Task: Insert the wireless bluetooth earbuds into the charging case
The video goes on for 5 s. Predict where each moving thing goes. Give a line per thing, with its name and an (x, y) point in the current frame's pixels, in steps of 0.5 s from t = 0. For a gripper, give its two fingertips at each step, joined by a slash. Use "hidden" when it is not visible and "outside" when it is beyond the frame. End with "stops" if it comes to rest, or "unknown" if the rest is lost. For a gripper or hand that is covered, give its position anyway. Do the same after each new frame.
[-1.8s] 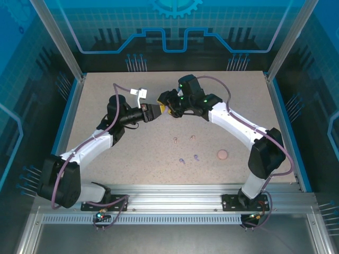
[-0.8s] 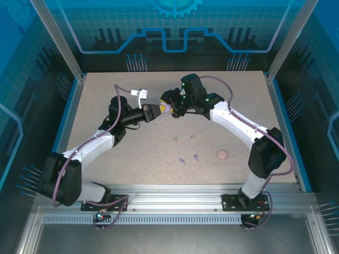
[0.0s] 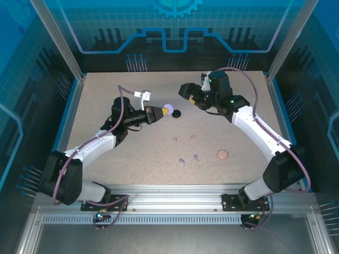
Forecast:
purple charging case: (168, 110) (169, 109) (169, 110) (169, 110) (169, 110) (169, 110) (169, 109) (169, 107) (171, 110) (173, 114) (173, 115)
robot's left gripper: (165, 110)/(166, 110) (167, 110)/(168, 110) (166, 110)/(167, 111) (166, 110)/(167, 110) (166, 110)/(167, 110) (166, 110)/(167, 110) (166, 110)/(167, 110) (165, 110)/(168, 110) (159, 104)/(168, 106) (164, 115)/(170, 115) (169, 119)/(172, 119)
robot's right gripper: (179, 92)/(190, 99) (175, 106)/(184, 105) (173, 110)/(181, 109) (176, 109)/(184, 109) (179, 111)/(185, 111) (175, 112)/(180, 111) (173, 111)/(176, 111) (173, 109)/(173, 109) (180, 107)/(180, 106) (180, 112)/(180, 112) (176, 114)/(176, 114)

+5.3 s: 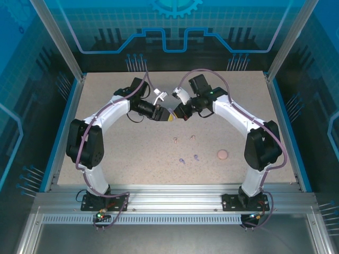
purple charging case: (172, 115) (172, 115) (171, 115) (170, 115) (167, 115) (158, 109) (144, 95) stops
robot's left gripper: (169, 119)/(172, 120) (170, 119)/(172, 120) (170, 119)/(172, 119) (170, 118)/(171, 118) (168, 117)/(169, 117) (159, 114)/(160, 115) (144, 97)/(146, 98) stops
robot's right gripper: (174, 114)/(174, 114) (174, 115)/(174, 115) (174, 115)/(174, 115) (174, 114)/(174, 114) (180, 102)/(187, 99) (183, 120)/(193, 119) (177, 154)/(186, 149) (179, 162)/(186, 157) stops

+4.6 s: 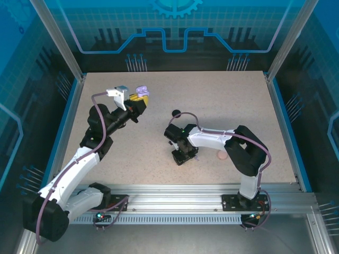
purple charging case: (142, 92) (143, 92) (144, 93) (145, 93) (148, 94) (151, 96) (157, 98) (159, 99) stops
robot's left gripper: (144, 96)/(146, 97) (145, 96)/(147, 97) (145, 96)/(148, 98) (146, 97)/(148, 98) (147, 97)/(149, 98) (151, 98)/(153, 101) (157, 100)/(159, 103) (160, 101)/(162, 104) stops
robot's right gripper: (180, 162)/(186, 159) (180, 162)/(186, 159) (180, 161)/(186, 159) (181, 160)/(184, 159) (178, 152)/(181, 152) (184, 105)/(187, 105) (175, 86)/(179, 86) (162, 92)/(165, 91) (160, 97)/(163, 96) stops

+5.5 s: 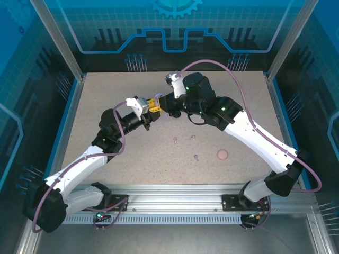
robot's right gripper: (160, 100)/(162, 99) (160, 99)/(162, 97) (160, 92)/(162, 90) (160, 96)/(162, 95) (160, 97)/(162, 96) (160, 99)/(162, 98) (154, 103)/(162, 98) (174, 82)/(188, 78) (192, 134)/(204, 134) (192, 153)/(201, 153) (193, 155)/(199, 154)

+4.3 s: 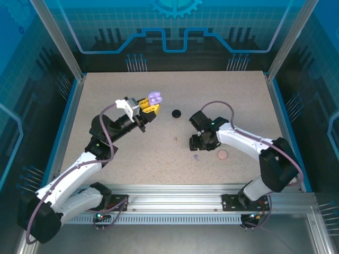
second purple earbud: (196, 157) (196, 157) (196, 157) (196, 157) (196, 157) (197, 158) hidden hidden (163, 95) (163, 96) (162, 98)
robot's right gripper: (194, 147)/(204, 147) (193, 155)/(200, 154) (193, 155)/(199, 155) (193, 155)/(198, 155) (194, 156)/(198, 156) (194, 154)/(197, 154) (188, 116)/(191, 117) (177, 80)/(179, 80) (167, 85)/(168, 86) (165, 92)/(166, 92) (162, 94)/(164, 94)

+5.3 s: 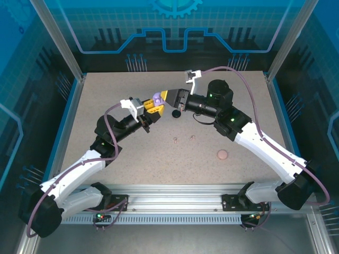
purple charging case: (159, 99) (159, 99) (160, 100) (163, 102) (173, 109) (177, 111) (172, 111) (165, 119) hidden hidden hidden
first purple earbud: (158, 101) (158, 101) (159, 102) (161, 103) (172, 110) hidden hidden hidden hidden hidden hidden
second purple earbud: (162, 98) (162, 99) (163, 100) (165, 102) (176, 109) hidden hidden hidden hidden hidden hidden
robot's left gripper: (160, 102)/(162, 105) (161, 102)/(163, 105) (160, 102)/(162, 104) (163, 104)/(165, 107) (173, 112)/(175, 115) (177, 112)/(178, 115) (174, 112)/(176, 114) (164, 121)/(166, 121) (163, 124)/(167, 123) (147, 120)/(159, 116) (135, 106)/(150, 101)
robot's right gripper: (162, 94)/(164, 94) (163, 94)/(165, 95) (162, 96)/(169, 97) (178, 78)/(186, 79) (169, 92)/(171, 92) (174, 102)/(176, 102) (195, 104)/(206, 106) (205, 128)/(217, 131) (209, 127)/(222, 131) (210, 130)/(226, 135) (215, 141)/(231, 148)

